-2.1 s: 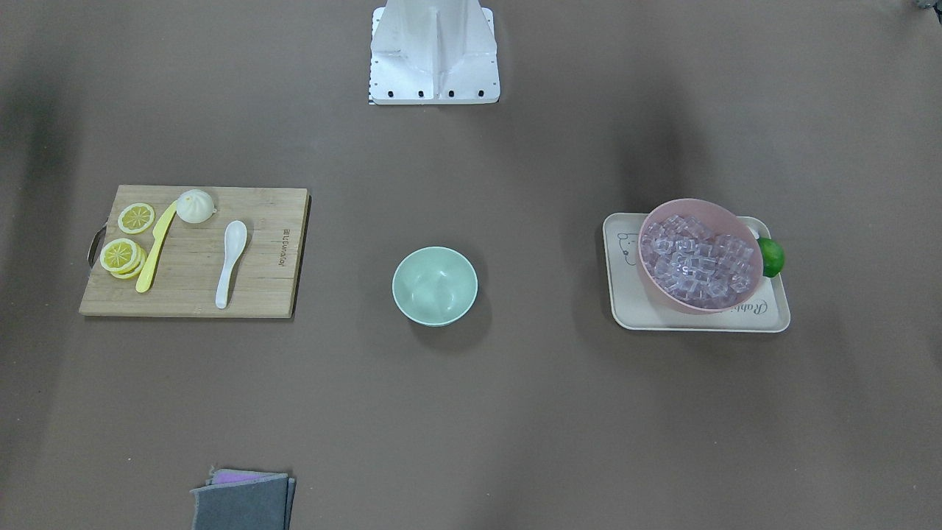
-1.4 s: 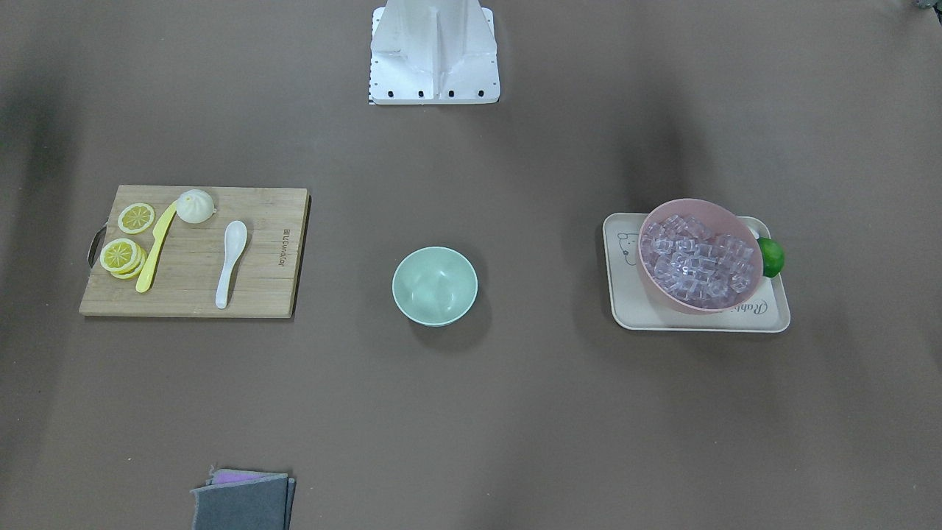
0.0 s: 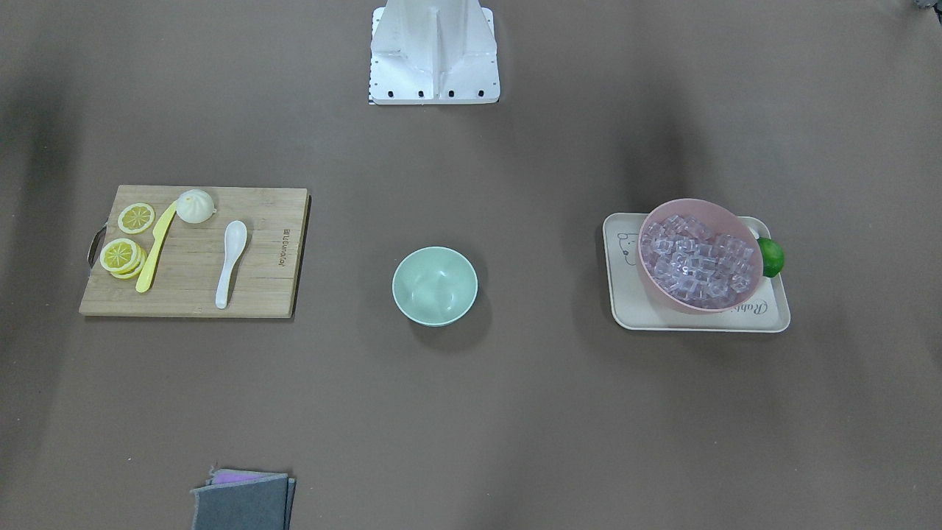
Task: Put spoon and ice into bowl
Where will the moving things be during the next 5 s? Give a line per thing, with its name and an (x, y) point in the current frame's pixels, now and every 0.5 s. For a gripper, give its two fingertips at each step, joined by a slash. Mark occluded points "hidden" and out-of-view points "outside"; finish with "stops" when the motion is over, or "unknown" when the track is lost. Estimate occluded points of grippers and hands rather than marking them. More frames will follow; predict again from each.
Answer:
white ceramic spoon: (231, 259) (231, 259) (231, 259) (231, 259) (231, 259) (231, 259) (231, 259) (230, 259) (229, 259) (255, 259) (290, 259)
robot's left gripper: outside outside outside outside outside/(921, 209) (931, 227)/(878, 228) (916, 228)/(864, 230) (916, 228)/(864, 230) (917, 227)/(865, 229) (916, 227)/(865, 228) (896, 225)/(846, 228)
robot's right gripper: outside outside outside (41, 206)/outside (147, 223)/(92, 224) (210, 243)/(160, 243) (239, 255)/(194, 254) (245, 265)/(205, 264) (240, 268)/(212, 268) (234, 271)/(231, 271) (270, 273)/(266, 273)

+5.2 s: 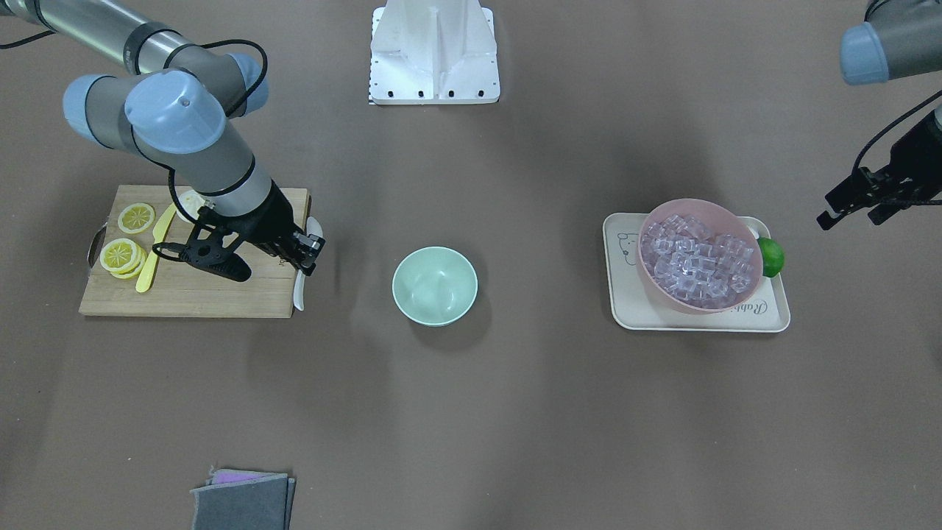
white ceramic spoon: (308, 259) (359, 278) (409, 296) (426, 303) stops
robot's left gripper: (872, 222)/(823, 226) (816, 216)/(769, 223) (770, 204)/(725, 214) (743, 197)/(700, 209) (731, 207)/(688, 220) (726, 221)/(683, 235) (714, 225)/(674, 239) (707, 231)/(672, 243) (704, 233)/(672, 245) (703, 234)/(671, 245) (697, 237)/(672, 247)
robot's right gripper: (308, 271)/(305, 270) (383, 285)/(380, 283) (407, 308)/(404, 306) (421, 313)/(411, 305) (425, 317)/(390, 293) (336, 302)/(293, 279) (269, 287)/(224, 268) (259, 285)/(214, 266) (255, 283)/(211, 264) (217, 276)/(171, 259) (95, 263)/(46, 251)

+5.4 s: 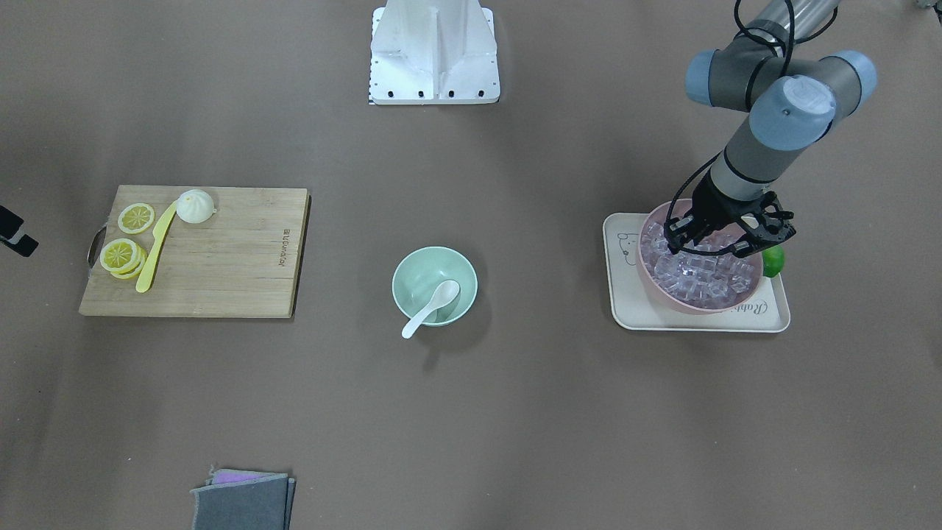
clear ice cube: (668, 247) (649, 238) (631, 229) (551, 244) (450, 266) (427, 274) stops
robot's left gripper: (691, 243)/(672, 250) (688, 242)/(674, 247) (665, 223)/(650, 228) (565, 234)/(549, 240) (468, 268)/(451, 275) (471, 263)/(422, 278) (563, 258)/(507, 264) (721, 242)/(657, 236) (922, 257)/(847, 240) outside outside
robot's right gripper: (33, 251)/outside (23, 248)/outside outside outside outside outside outside outside outside outside outside

